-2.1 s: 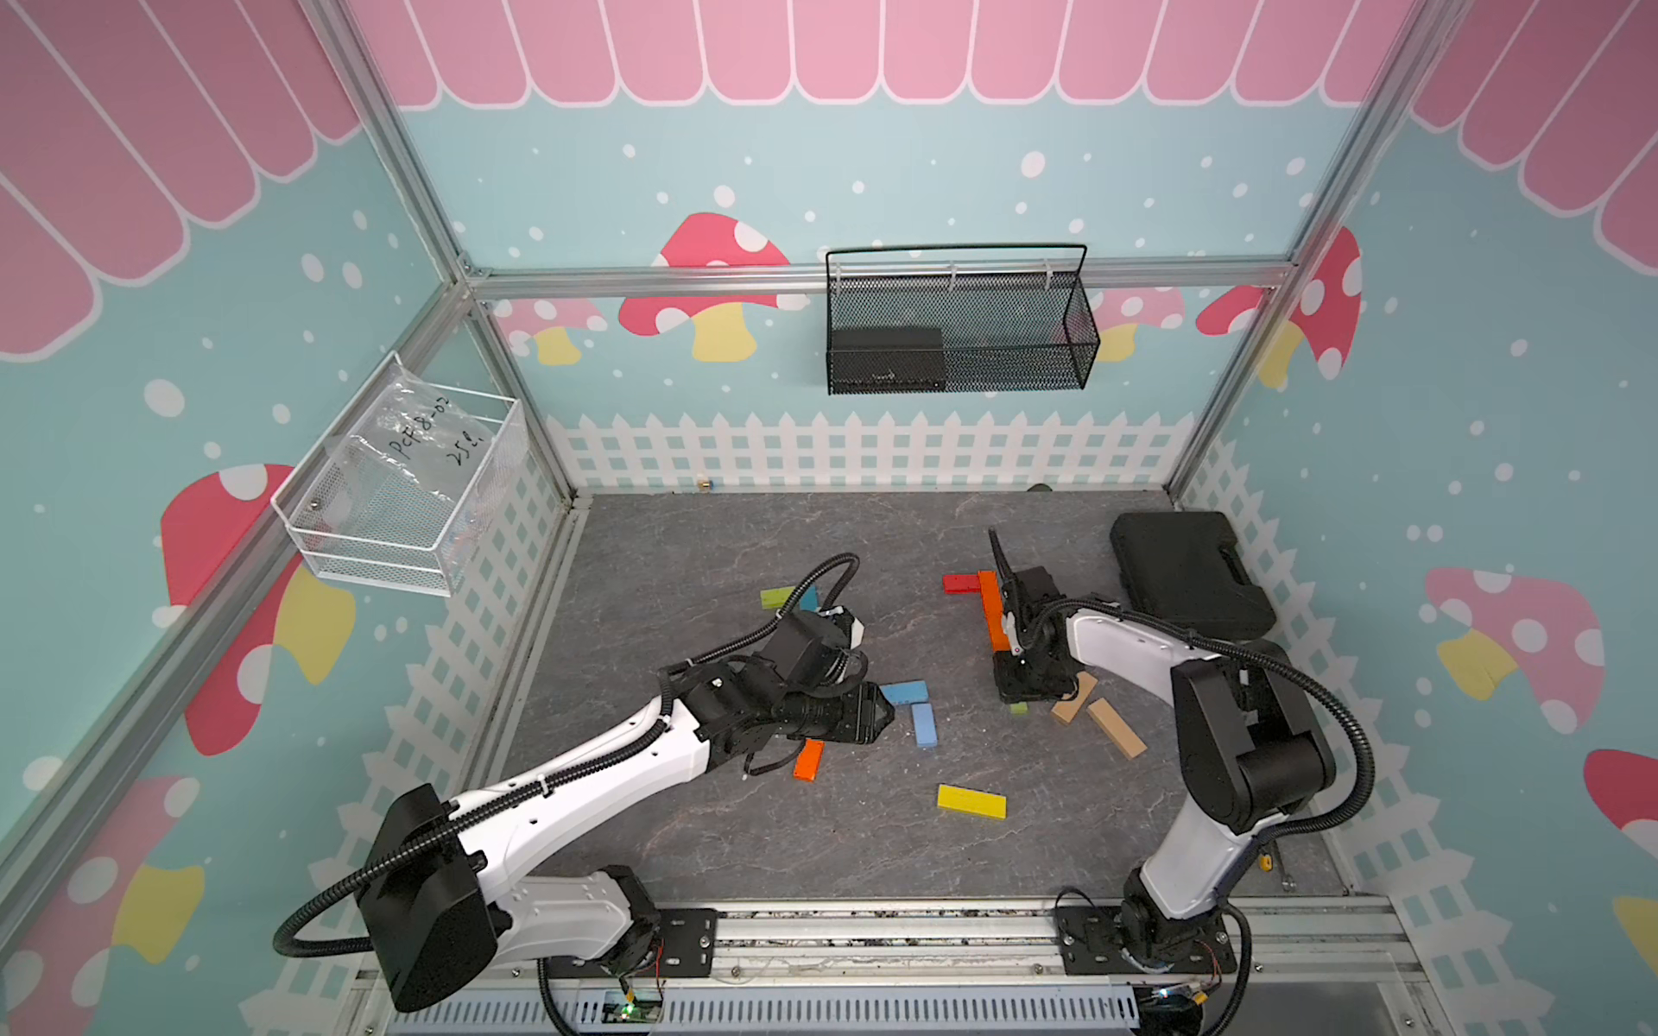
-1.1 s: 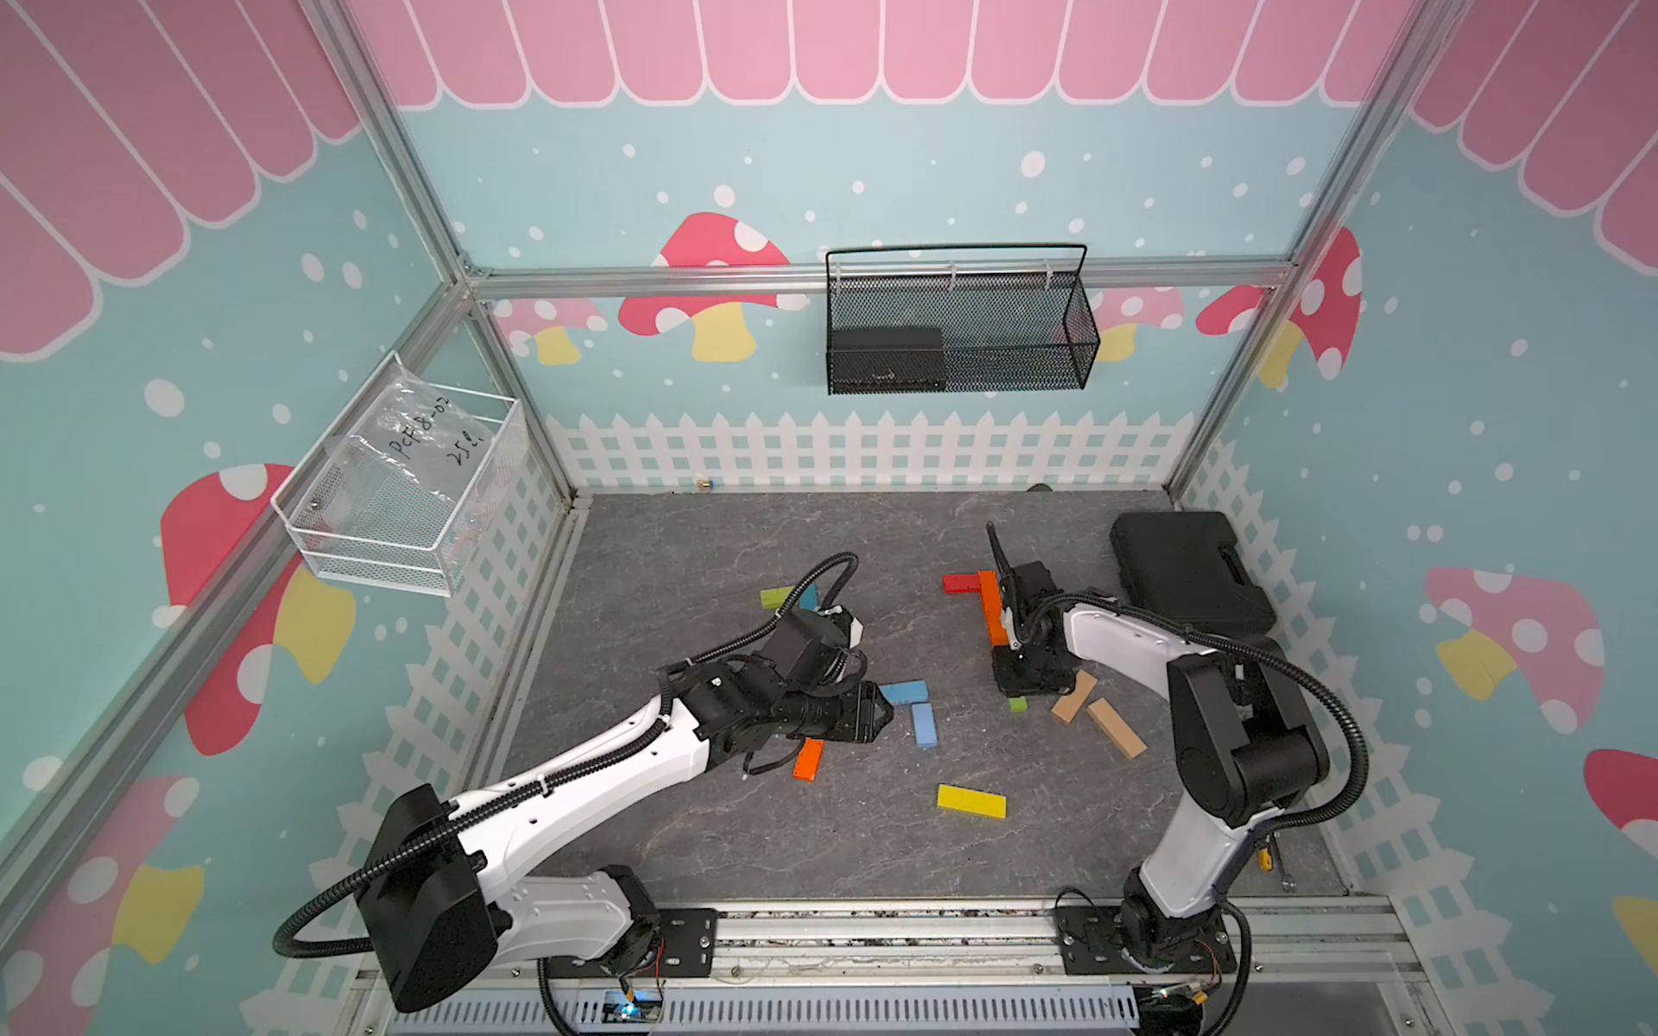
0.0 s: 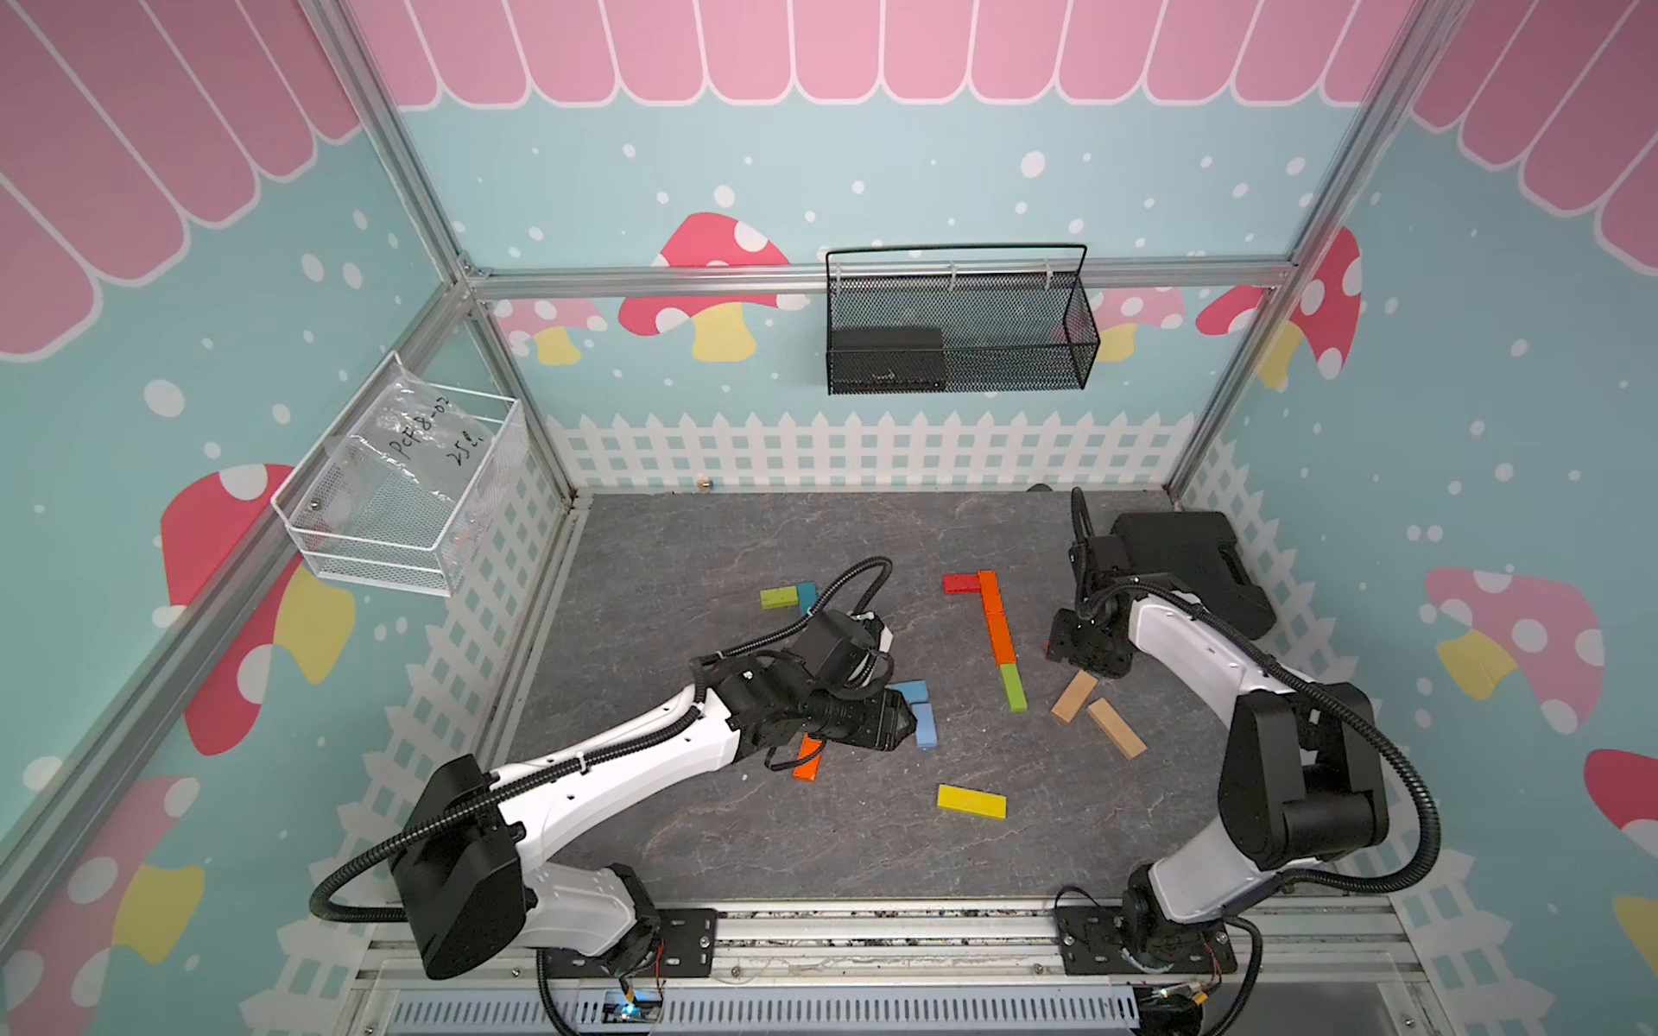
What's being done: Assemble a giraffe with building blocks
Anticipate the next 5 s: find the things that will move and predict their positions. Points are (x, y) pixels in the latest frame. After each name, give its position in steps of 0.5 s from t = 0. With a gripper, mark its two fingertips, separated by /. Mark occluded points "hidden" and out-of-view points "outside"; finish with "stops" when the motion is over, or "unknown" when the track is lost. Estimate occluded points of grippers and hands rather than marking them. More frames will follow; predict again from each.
robot's right gripper: (1057, 653)/(1093, 663) (1063, 691)/(1098, 708) (1057, 691)/(1089, 709) (1059, 694)/(1077, 706) (1058, 694)/(1070, 708) (1064, 688)/(1074, 704) (1055, 688)/(1063, 704) (1047, 681)/(1057, 704) stops

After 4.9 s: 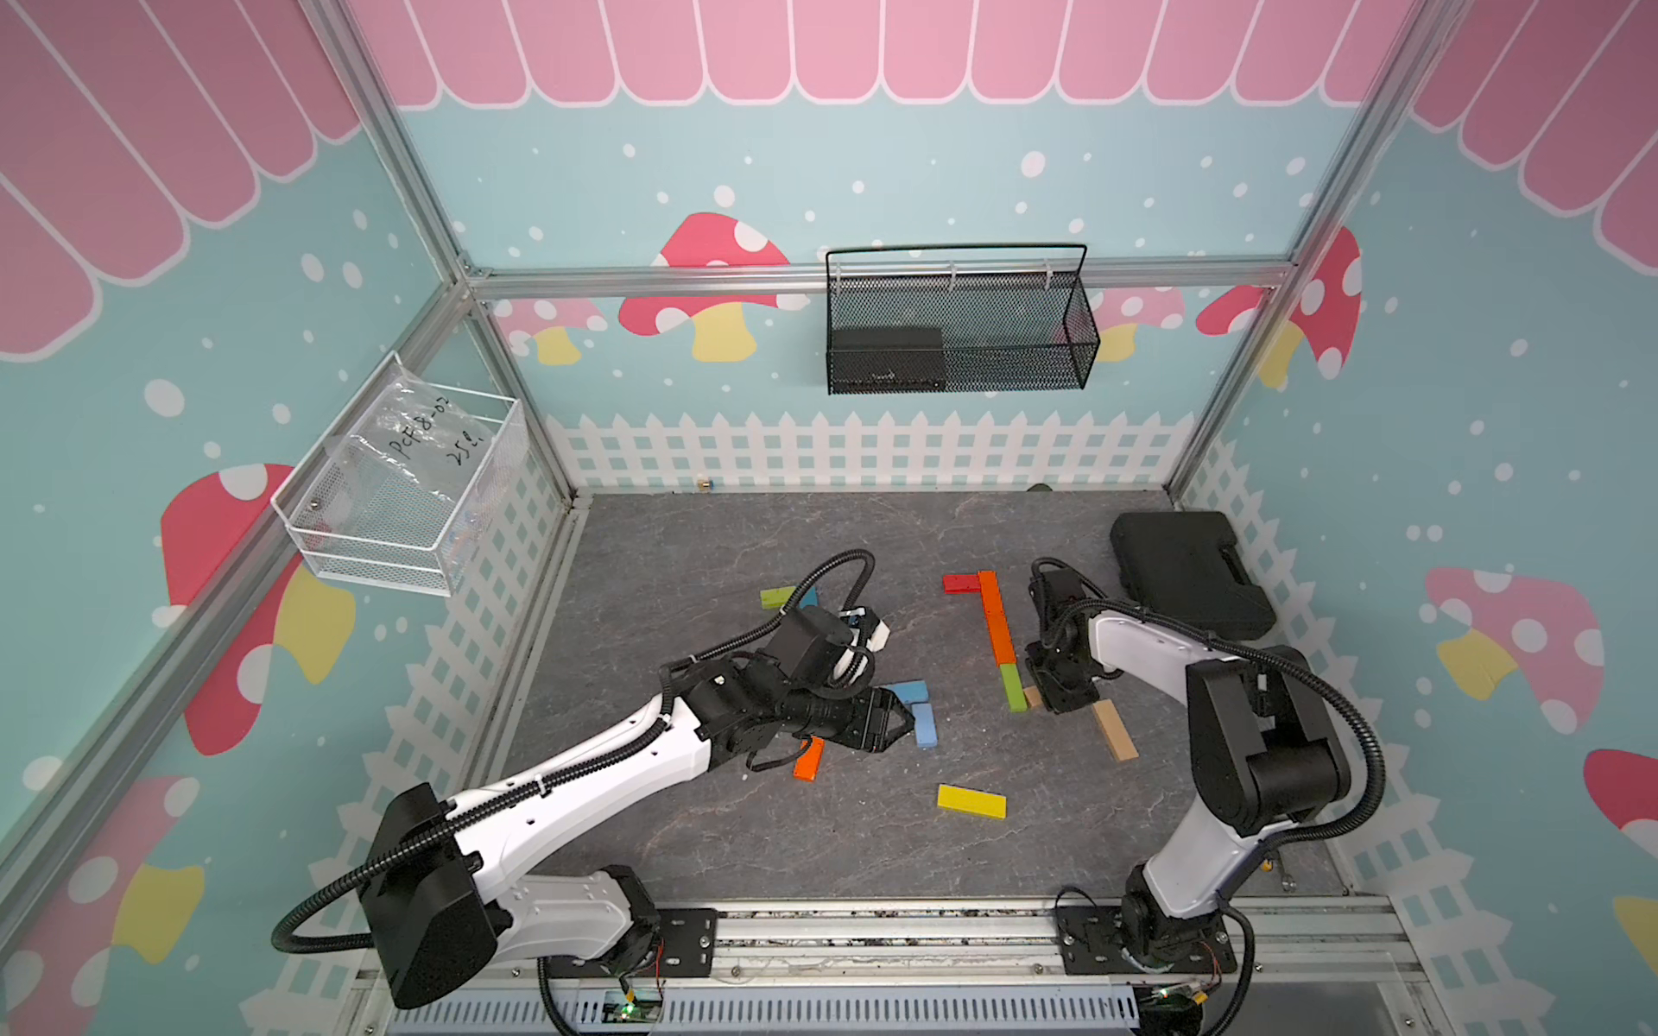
robot's left gripper: (878, 715)/(912, 724) (875, 717)/(909, 727) (874, 716)/(908, 725) (878, 708)/(915, 718) (985, 630)/(1022, 653) (1049, 620)/(1079, 644) (1033, 633)/(1062, 656) (986, 568)/(1020, 594) (913, 570)/(949, 593) (863, 575)/(900, 597) (852, 575)/(890, 596)
robot's right gripper: (1042, 684)/(1052, 705) (1040, 684)/(1048, 704) (1037, 679)/(1047, 707) (1046, 657)/(1068, 705) (1130, 567)/(1181, 621) (1182, 604)/(1217, 664) (1120, 616)/(1151, 672) (1104, 594)/(1137, 649) (1093, 439)/(1156, 447) (1105, 469)/(1145, 512) (1073, 575)/(1096, 622)

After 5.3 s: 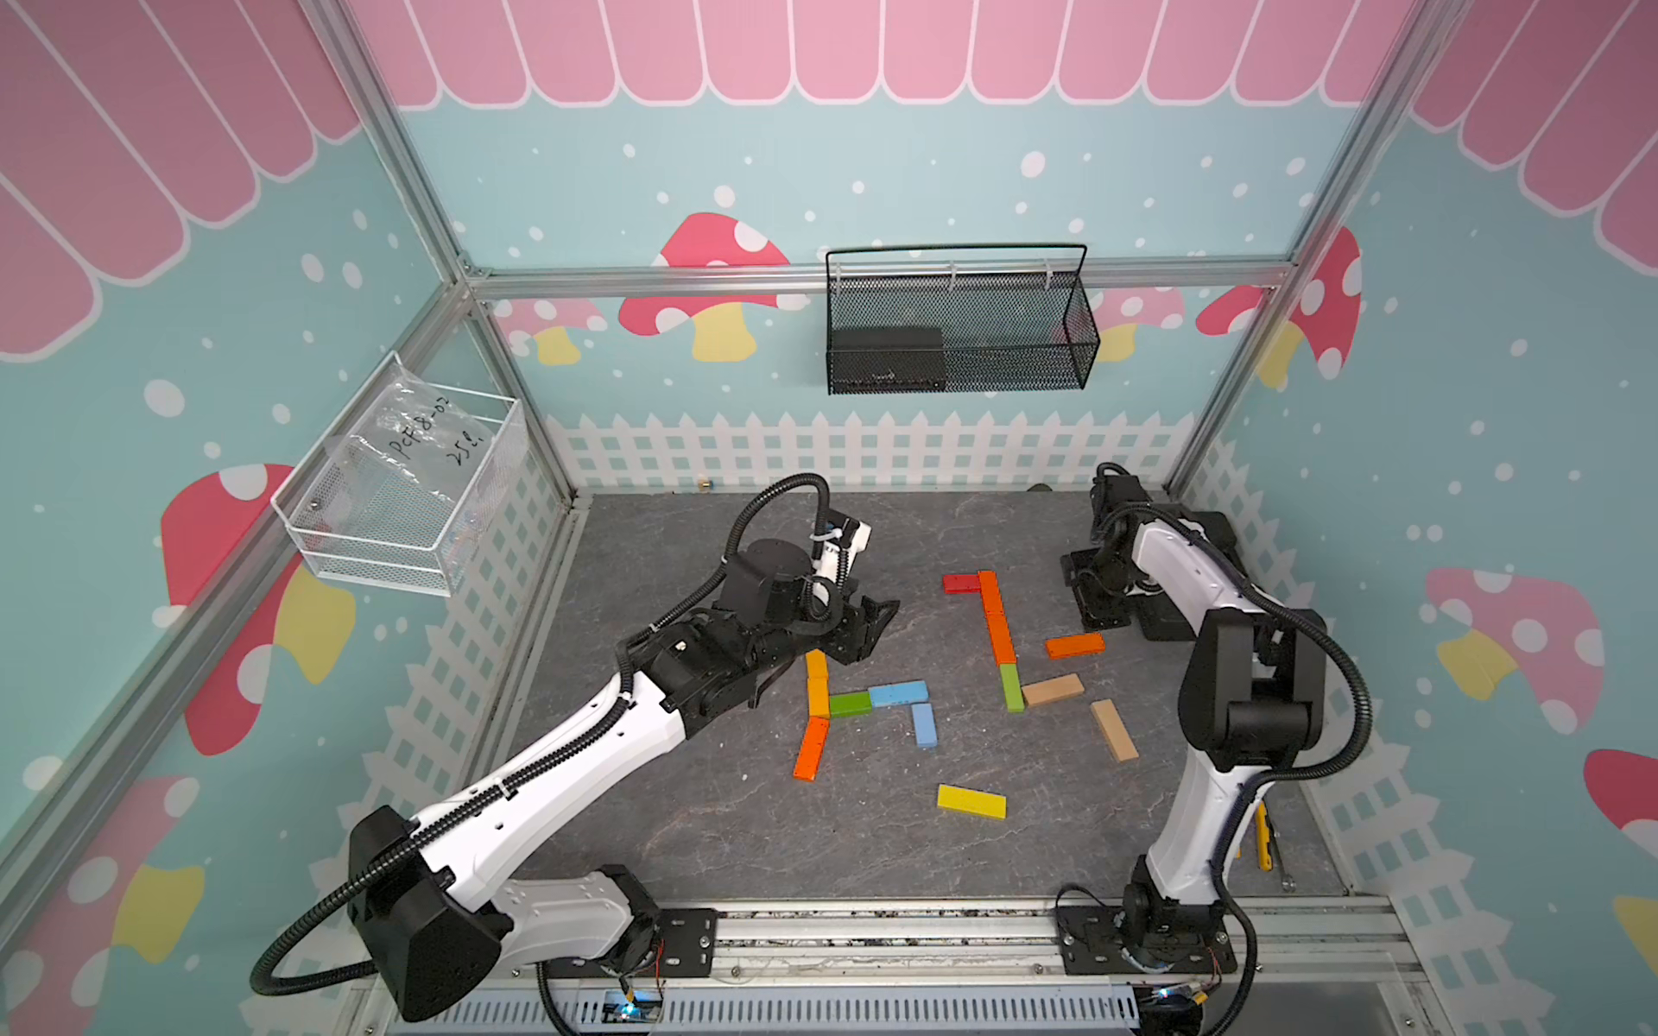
orange block: (1075, 645) (1075, 645) (1075, 645) (1075, 645) (1088, 650) (1105, 665) (1110, 672) (1107, 677) stops
robot's left gripper: (860, 586)/(898, 606) (864, 594)/(901, 614) (863, 596)/(900, 616) (887, 616)/(922, 639) (892, 621)/(926, 643) stops
robot's right gripper: (1073, 587)/(1088, 629) (1067, 615)/(1077, 650) (1070, 627)/(1079, 659) (1070, 637)/(1078, 663) (1087, 649)/(1091, 661) (1112, 669)/(1116, 682) (1111, 669)/(1116, 682) (1105, 671)/(1111, 684) (1104, 677)/(1110, 690) stops

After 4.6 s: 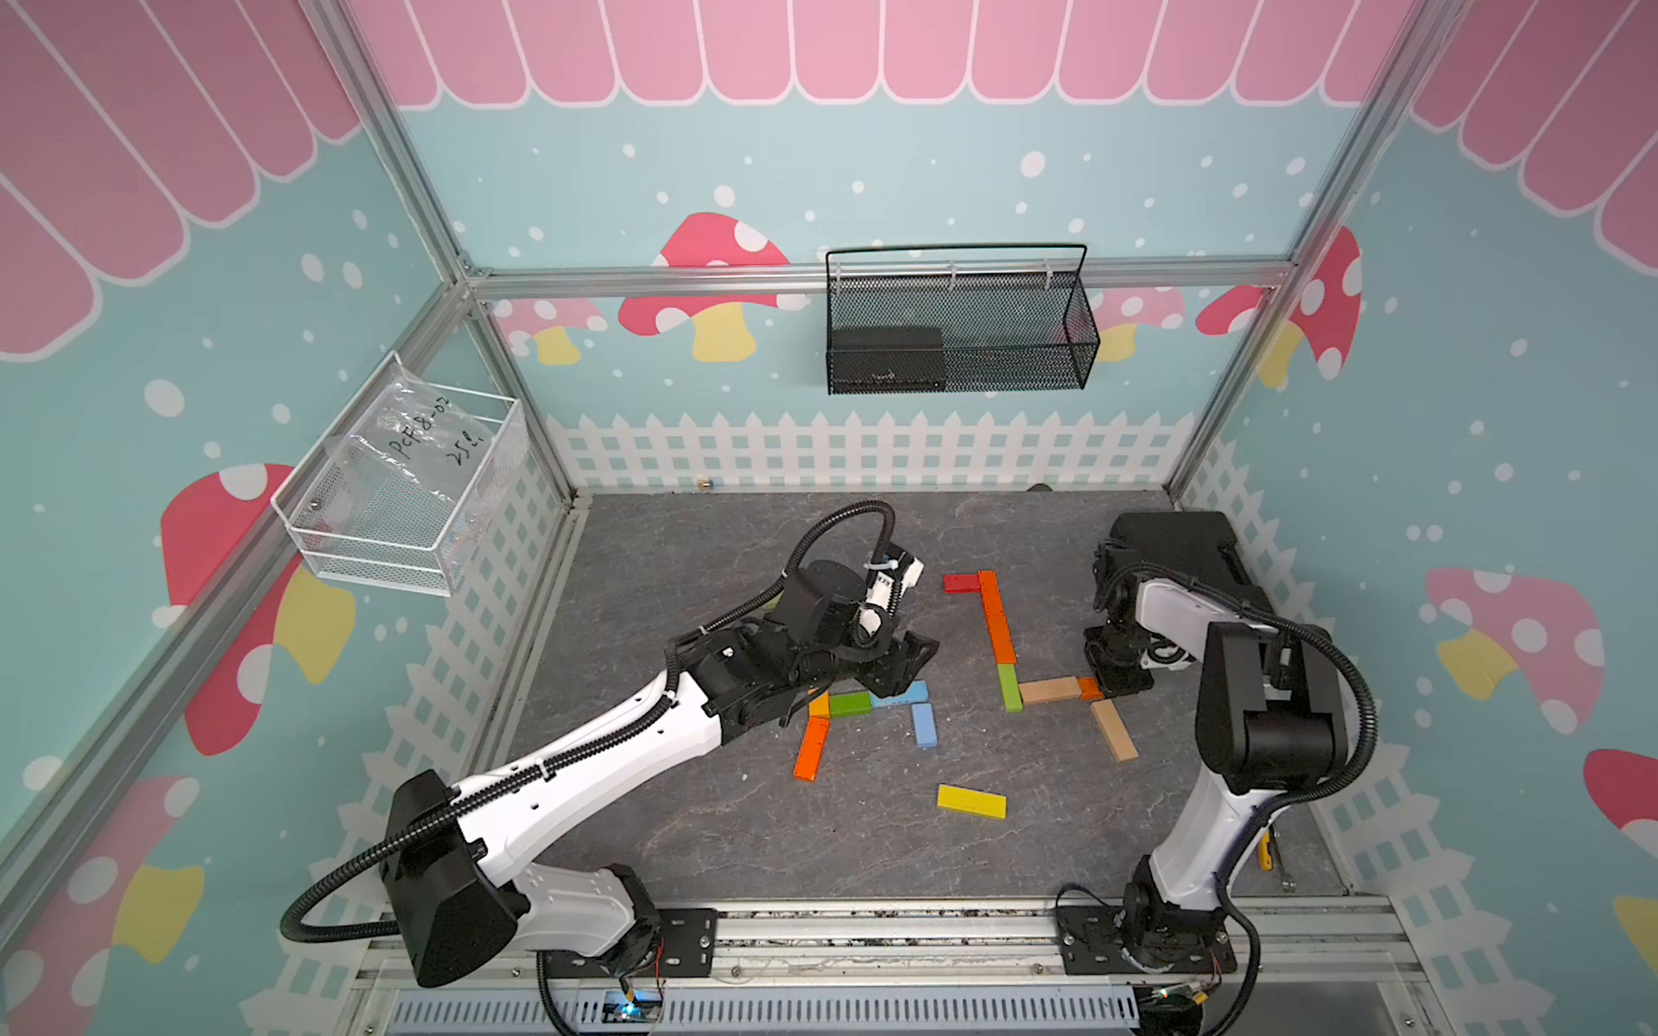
yellow block: (971, 803) (971, 803) (971, 803) (971, 803) (971, 803) hidden hidden hidden (994, 777) (999, 764) (1005, 751)
robot's left gripper: (901, 623)/(937, 647) (901, 623)/(937, 647) (901, 623)/(937, 647) (902, 638)/(938, 664) (943, 752)/(973, 791) (972, 779)/(996, 830) (961, 784)/(979, 826) (967, 801)/(975, 818) (1006, 761)/(1021, 772) (1000, 749)/(1016, 757) (1000, 743)/(1016, 750)
robot's right gripper: (1104, 681)/(1109, 694) (1102, 681)/(1110, 700) (1108, 665)/(1121, 698) (1133, 640)/(1161, 676) (1121, 642)/(1157, 673) (1142, 619)/(1178, 650) (1156, 616)/(1191, 648) stops

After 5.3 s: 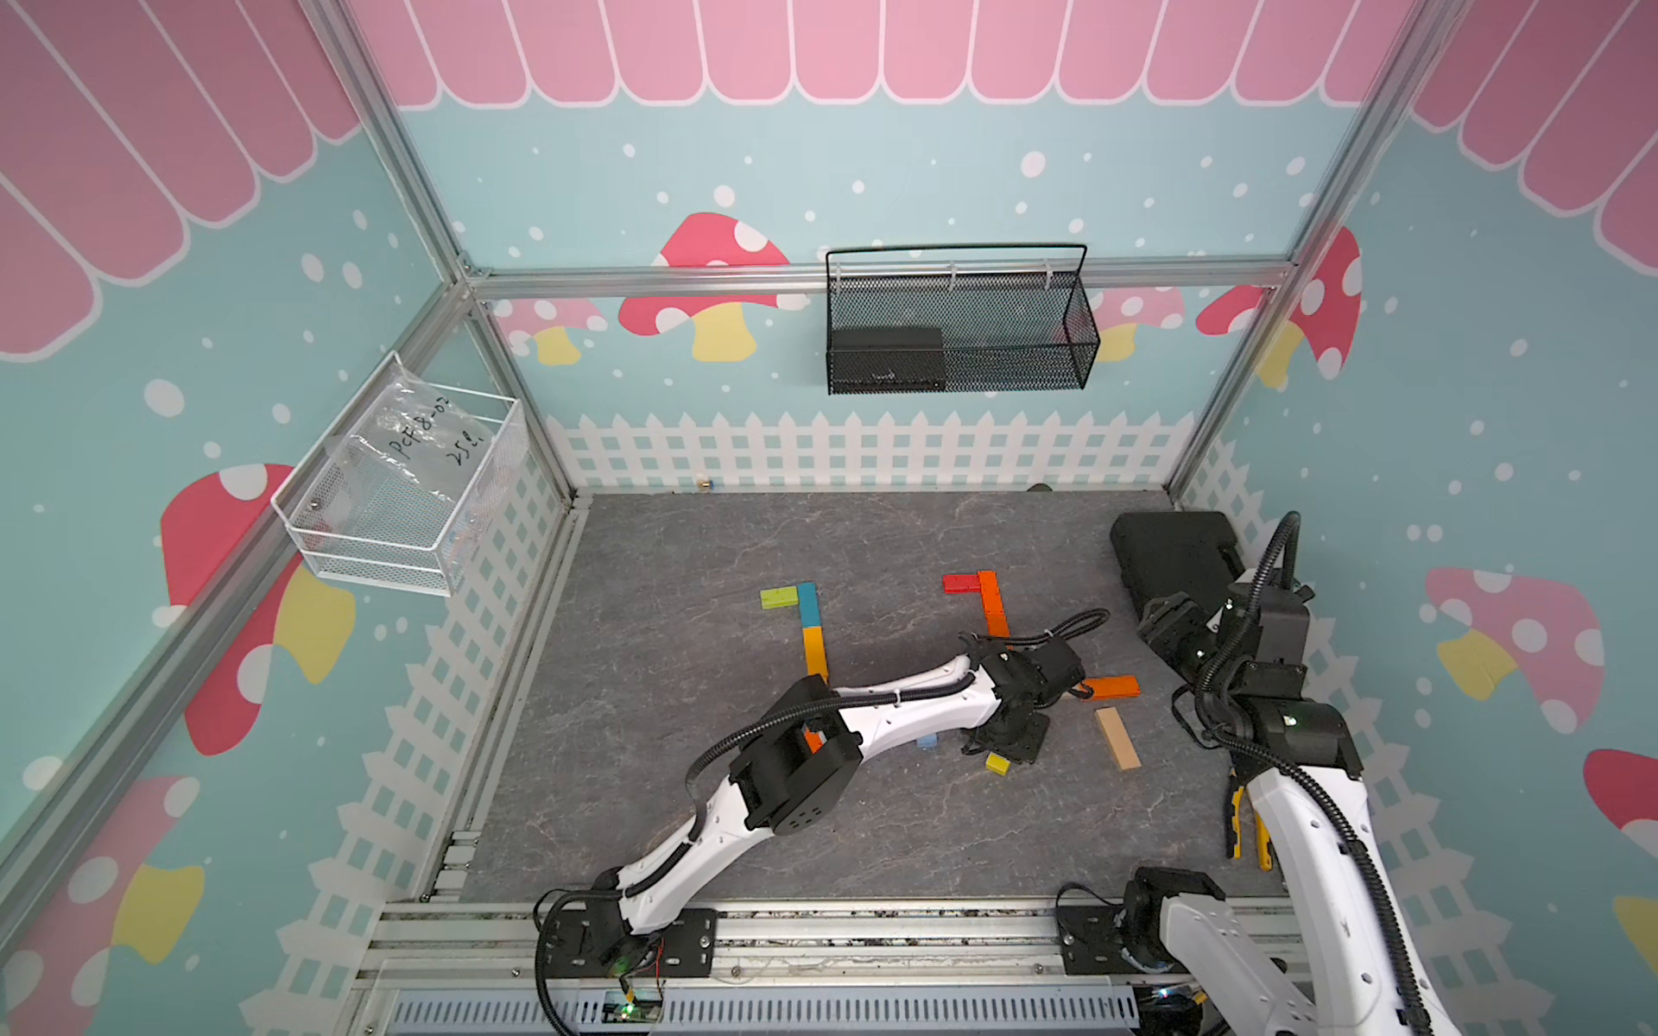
robot's left gripper: (1000, 742)/(1016, 749) (997, 739)/(1018, 747) (998, 736)/(1022, 746) (998, 735)/(1019, 743) (996, 733)/(1017, 742) (998, 724)/(1030, 737) (997, 645)/(1036, 659) (933, 673)/(968, 684) (935, 663)/(970, 673) (923, 661)/(958, 668) (915, 656)/(949, 663)
robot's right gripper: (1152, 604)/(1186, 635) (1151, 604)/(1185, 635) (1149, 603)/(1183, 634) (1149, 603)/(1183, 634) (1149, 603)/(1183, 634) (1148, 604)/(1182, 635) (1144, 616)/(1180, 647) (1113, 690)/(1164, 725) (1100, 723)/(1146, 750) (1110, 722)/(1140, 739) (1123, 664)/(1167, 679)

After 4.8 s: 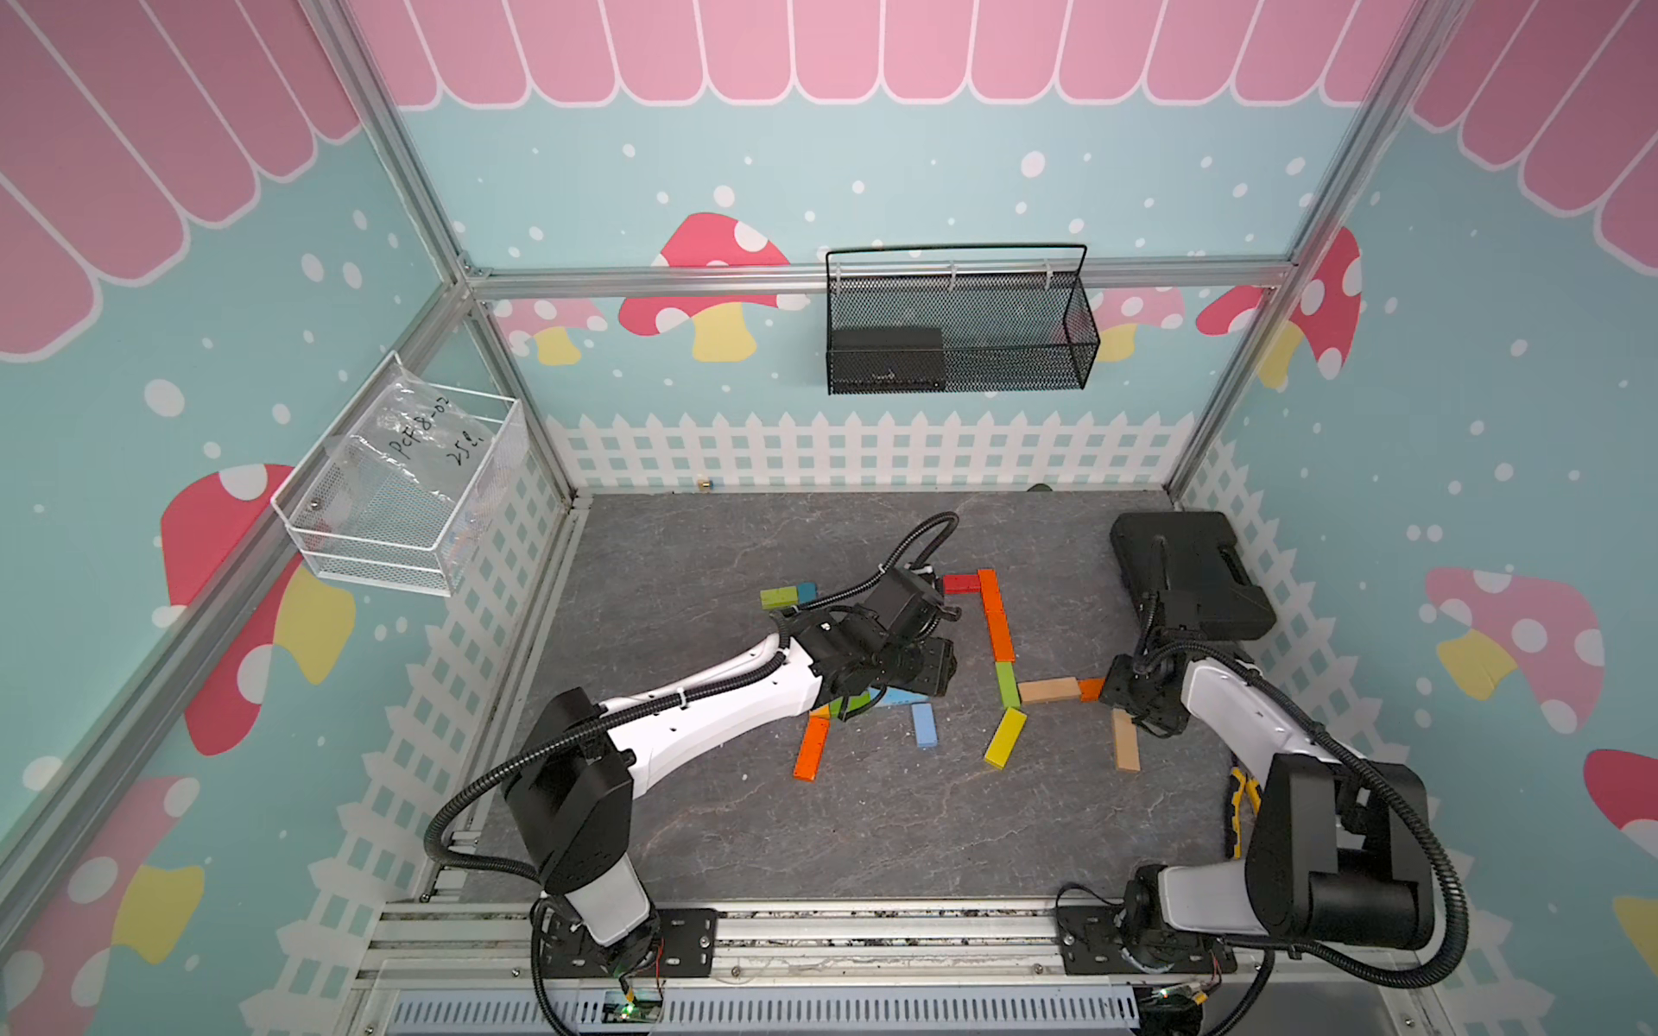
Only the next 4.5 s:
tan wooden block: (1124, 741) (1124, 741) (1124, 741) (1129, 742) (1135, 743) (1158, 750) (1161, 736) stops
robot's left gripper: (920, 659)/(954, 666) (898, 654)/(931, 660) (866, 650)/(898, 655) stops
robot's right gripper: (1113, 693)/(1154, 712) (1141, 624)/(1185, 622) (1104, 720)/(1152, 700) (1103, 751)/(1144, 730) (1117, 745)/(1139, 734) (1145, 750)/(1160, 741) (1149, 734)/(1163, 724) stops

